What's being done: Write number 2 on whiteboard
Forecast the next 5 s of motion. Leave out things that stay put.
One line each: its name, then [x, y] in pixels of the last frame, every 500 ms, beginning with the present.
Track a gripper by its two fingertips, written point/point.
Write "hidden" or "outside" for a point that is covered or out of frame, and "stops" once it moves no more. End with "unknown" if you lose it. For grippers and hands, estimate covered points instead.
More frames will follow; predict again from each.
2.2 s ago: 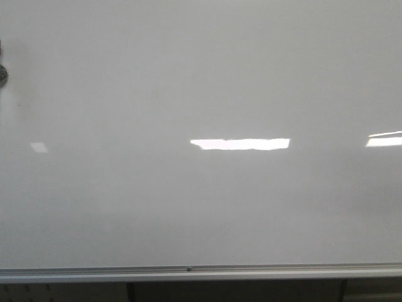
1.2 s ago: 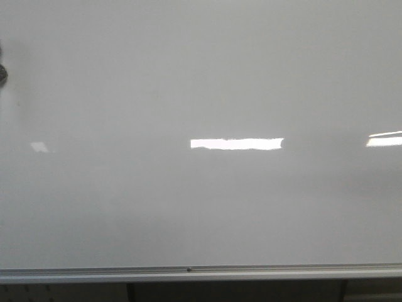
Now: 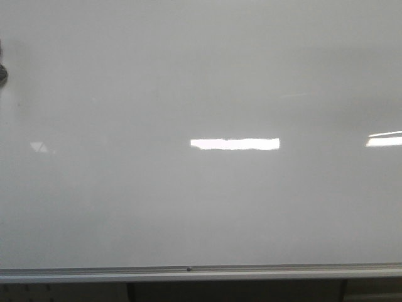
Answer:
whiteboard marker with taped magnet: [1, 72] [1, 72] [1, 72] [1, 72] [1, 72] [2, 69] [4, 48] [34, 22] [125, 32] [185, 38] [186, 37]
left gripper: outside outside outside [7, 58]/[11, 93] [21, 71]/[17, 99] [24, 76]/[8, 101] [8, 70]/[3, 73] [23, 63]/[28, 52] [108, 78]/[118, 63] [164, 88]/[177, 70] [162, 88]/[176, 71]
right gripper: outside outside outside outside outside outside outside outside outside [255, 38]/[227, 19] [244, 24]/[218, 8]

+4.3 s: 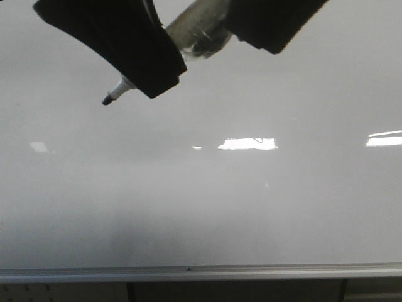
whiteboard marker with taped magnet: [185, 39] [185, 37] [187, 37] [275, 16] [321, 16] [348, 24] [364, 30] [320, 38] [323, 41] [337, 83] [342, 96]
right gripper: [259, 44]/[231, 24] [246, 27]/[220, 10] [246, 25]/[219, 8] outside outside outside [393, 42]/[386, 24] [343, 48]/[333, 31] [340, 53]/[331, 29] [354, 108]/[342, 71] [358, 125]/[344, 89]

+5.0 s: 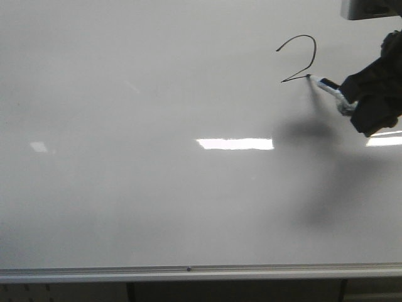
whiteboard marker with taped magnet: [342, 96] [360, 58] [318, 60] [319, 76] [320, 91] [260, 95] [98, 32] [19, 10] [7, 40] [7, 53] [7, 54]
left gripper: outside outside [5, 4]/[11, 1] [117, 53]/[129, 39] [230, 102]/[250, 78] [198, 107]/[217, 87] [58, 43]/[68, 30] outside [28, 48]/[13, 72] [18, 31]/[16, 61] outside
right gripper: [358, 126]/[344, 90] [376, 91]/[367, 47] [372, 105]/[376, 53] [371, 120]/[372, 63] [370, 134]/[369, 72] [393, 104]/[388, 66] outside outside outside outside outside

